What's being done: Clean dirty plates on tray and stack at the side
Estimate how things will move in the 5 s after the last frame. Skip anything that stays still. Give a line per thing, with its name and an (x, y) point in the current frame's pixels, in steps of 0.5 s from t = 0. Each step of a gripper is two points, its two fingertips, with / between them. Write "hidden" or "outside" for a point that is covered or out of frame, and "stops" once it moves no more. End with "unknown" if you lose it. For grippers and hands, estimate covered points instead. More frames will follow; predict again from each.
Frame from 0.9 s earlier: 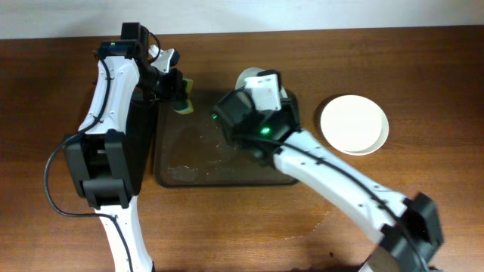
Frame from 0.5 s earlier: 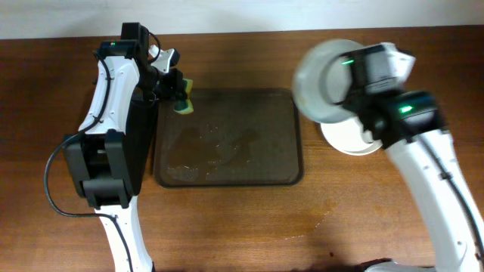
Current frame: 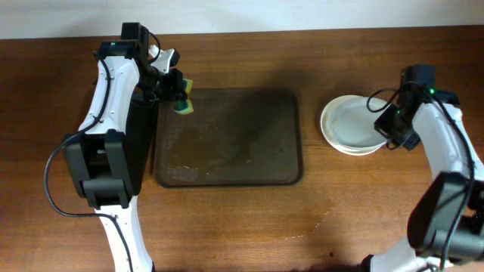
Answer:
green and yellow sponge: (183, 97) (151, 91) (135, 118) (128, 131) stops
robot's left gripper: (185, 96)/(185, 96) (151, 90)/(151, 90) (122, 122)/(122, 122) (98, 113)/(133, 101) (96, 81)/(134, 67) (96, 81)/(134, 67) (96, 81)/(134, 67) (96, 81)/(134, 67) (96, 81)/(134, 67) (95, 80)/(133, 67) (76, 86)/(121, 76)
robot's right gripper: (391, 136)/(391, 136) (355, 109)/(370, 118) (307, 103)/(329, 109) (309, 101)/(338, 108) (369, 91)/(419, 104) (387, 88)/(441, 100) (352, 148)/(395, 142) (338, 164)/(376, 158) (336, 166)/(373, 161) stops

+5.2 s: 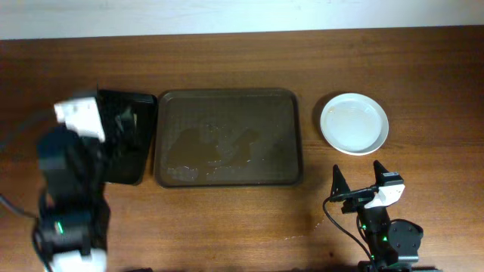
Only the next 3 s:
robot's left gripper: (80, 115)/(127, 109) (103, 164)/(149, 165) (111, 172)/(154, 173) stops

